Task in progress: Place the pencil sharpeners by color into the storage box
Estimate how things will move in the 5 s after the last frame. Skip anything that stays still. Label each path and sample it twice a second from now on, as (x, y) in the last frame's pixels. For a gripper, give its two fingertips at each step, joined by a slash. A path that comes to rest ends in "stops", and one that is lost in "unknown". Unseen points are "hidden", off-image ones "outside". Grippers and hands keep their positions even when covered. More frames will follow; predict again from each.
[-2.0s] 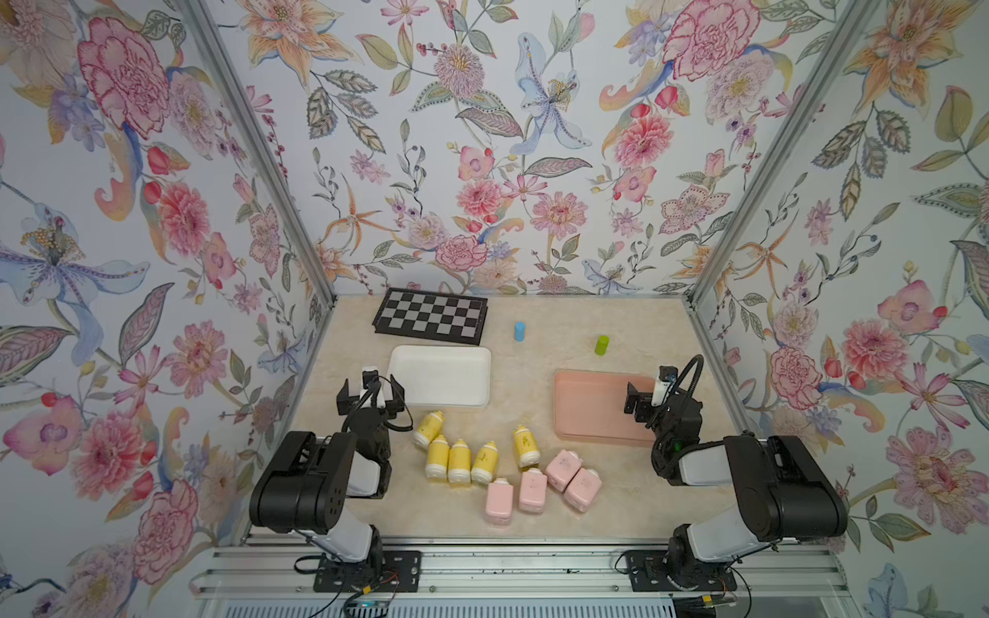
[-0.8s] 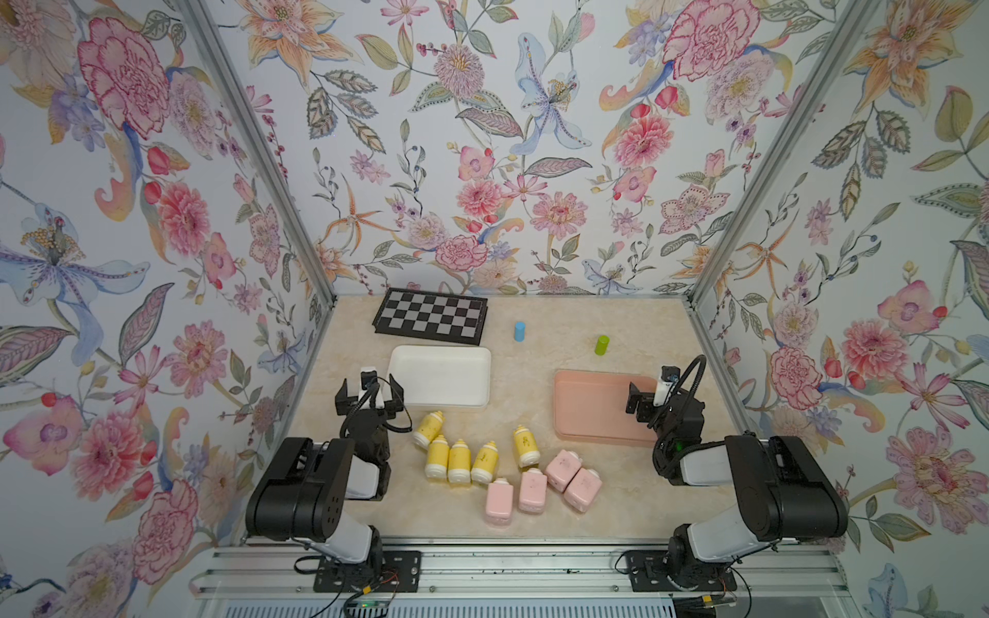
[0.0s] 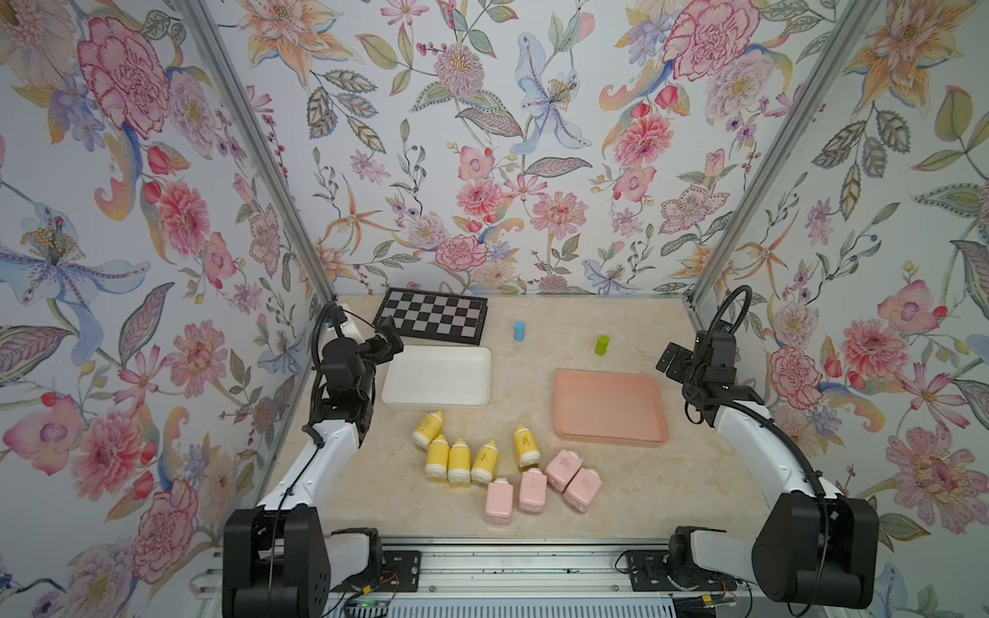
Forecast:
pink pencil sharpener: (583, 490) (583, 490) (583, 490) (583, 490) (583, 490) (583, 490) (583, 490) (587, 493) (593, 497) (599, 493) (617, 476)
robot's left gripper: (353, 331)/(390, 318) (361, 328)/(392, 311) (349, 307)/(389, 295) (350, 316)/(393, 305) stops
robot's right gripper: (669, 353)/(709, 371) (614, 365)/(658, 369) (581, 408)/(619, 408) (562, 438)/(598, 440) (586, 481)/(622, 491) (584, 484)/(617, 497) (573, 481)/(604, 494) (573, 485)/(603, 495) (580, 491)/(605, 497) (584, 489)/(609, 494) (605, 469)/(631, 473)

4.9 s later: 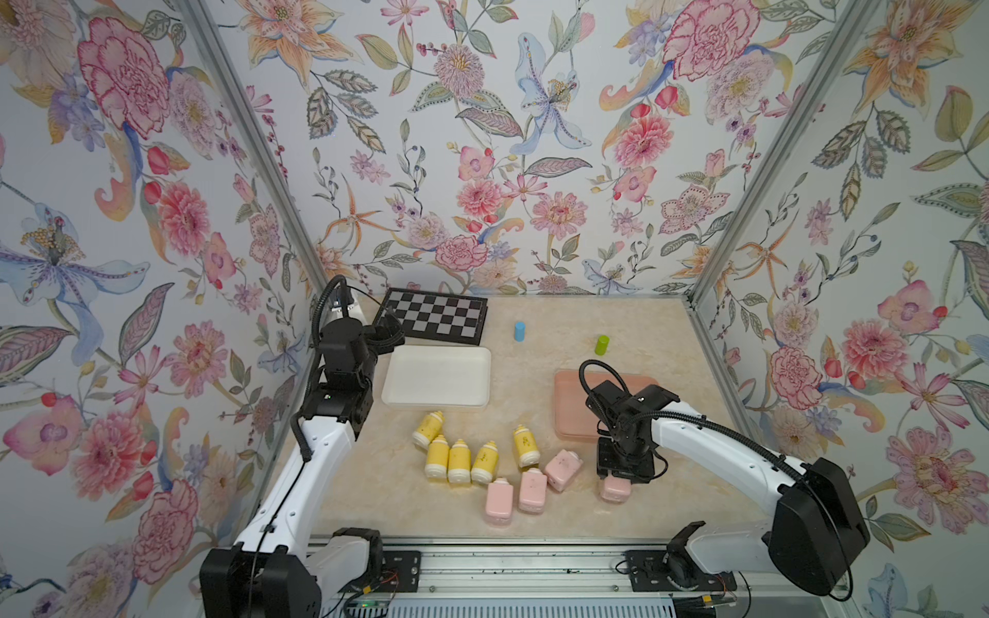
pink pencil sharpener: (617, 484) (621, 445) (605, 420) (590, 405) (578, 409) (574, 413) stops
robot's right gripper: (603, 477)/(628, 481) (608, 440)/(633, 441) (591, 406)/(614, 403) (578, 404)/(600, 401) (565, 408)/(587, 406) (561, 413)/(583, 412) stops

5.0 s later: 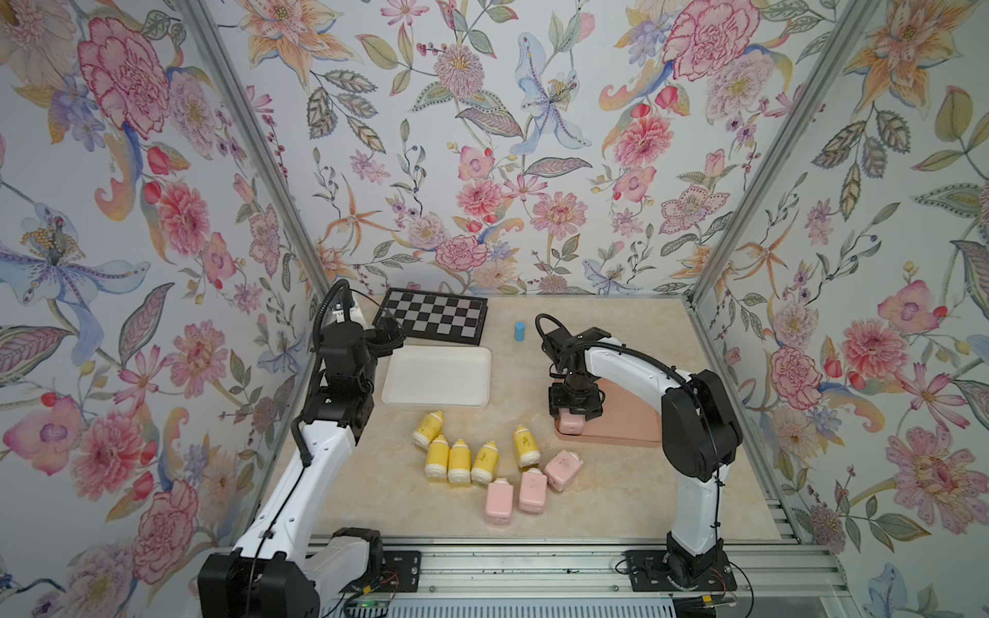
robot's right gripper: (556, 419)/(585, 419) (569, 409)/(602, 411) (564, 445)/(601, 446) (560, 461)/(599, 466) (561, 471)/(600, 478) (553, 478)/(592, 488) (547, 461)/(583, 472) (544, 459)/(577, 469) (548, 463)/(579, 472) (553, 467)/(577, 473) (551, 478)/(576, 481)

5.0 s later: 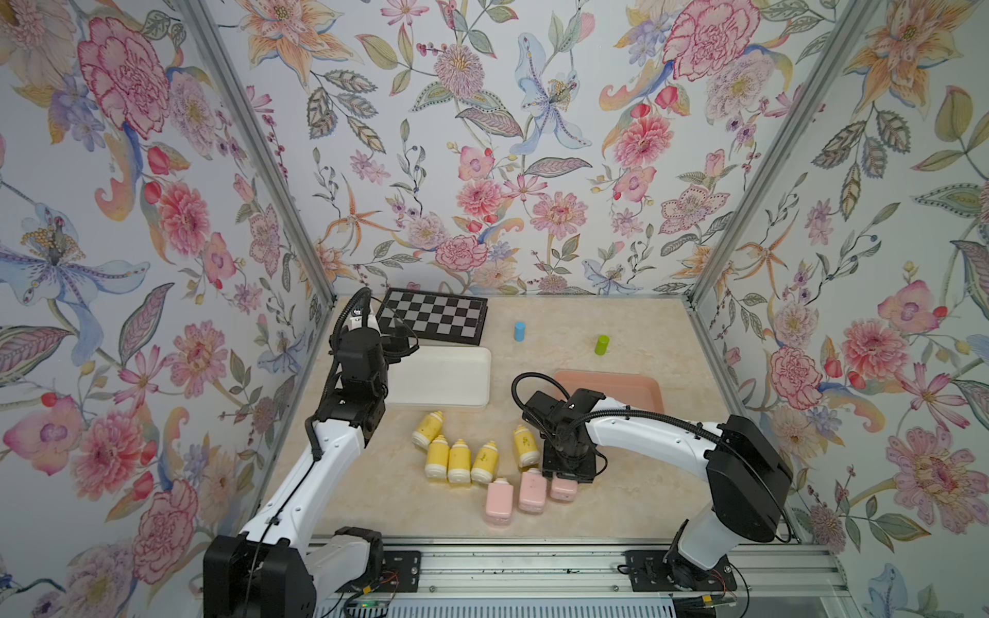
pink pencil sharpener: (564, 480) (571, 483) (581, 478) (597, 458) (614, 433) (614, 415) (605, 410) (600, 413) stops
robot's right gripper: (551, 478)/(576, 481) (555, 483)/(580, 483) (565, 476)/(589, 473) (582, 458)/(608, 455) (604, 424)/(630, 423) (600, 415)/(624, 413) (592, 408)/(615, 407) (587, 412)/(609, 411) (587, 415)/(609, 415) stops

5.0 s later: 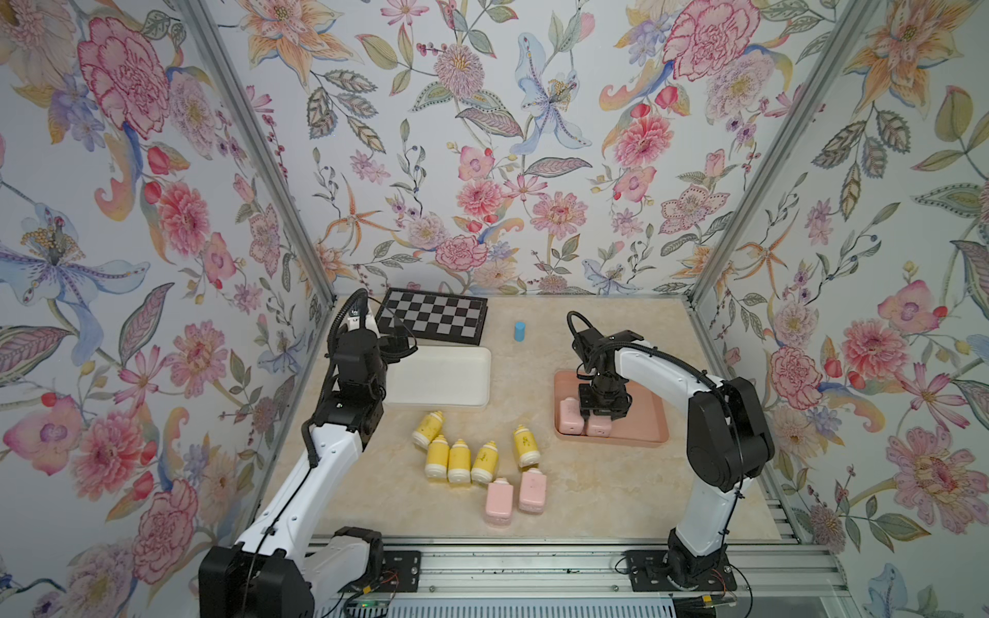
robot's right gripper: (586, 419)/(608, 419) (586, 419)/(608, 419) (585, 419)/(608, 419) (584, 421)/(609, 422) (585, 418)/(610, 419) (580, 424)/(608, 424) (544, 482)/(578, 478) (528, 497)/(565, 493) (523, 497)/(561, 494) (518, 500)/(557, 495) (518, 493)/(552, 489)

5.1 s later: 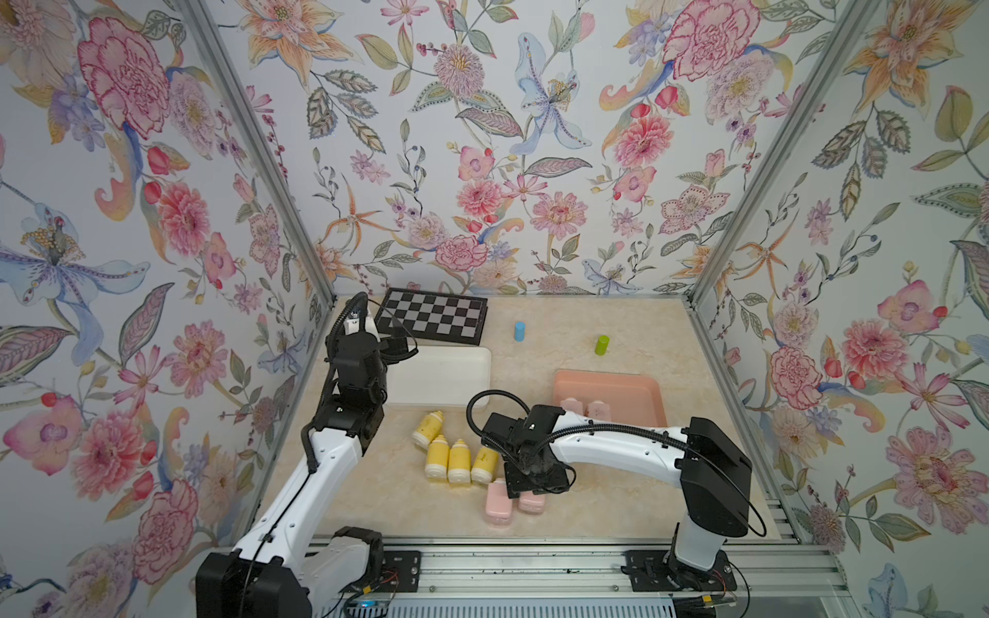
pink pencil sharpener: (533, 490) (536, 493) (539, 499) (584, 468) (631, 434) (656, 411) (652, 401) (649, 394) (650, 404) (650, 413) (649, 414)
robot's right gripper: (518, 493)/(551, 489) (520, 495)/(545, 492) (525, 500)/(550, 497) (560, 471)/(585, 471) (616, 428)/(642, 430) (645, 408)/(670, 410) (638, 398)/(662, 397) (635, 396)/(659, 395) (635, 410)/(658, 408) stops

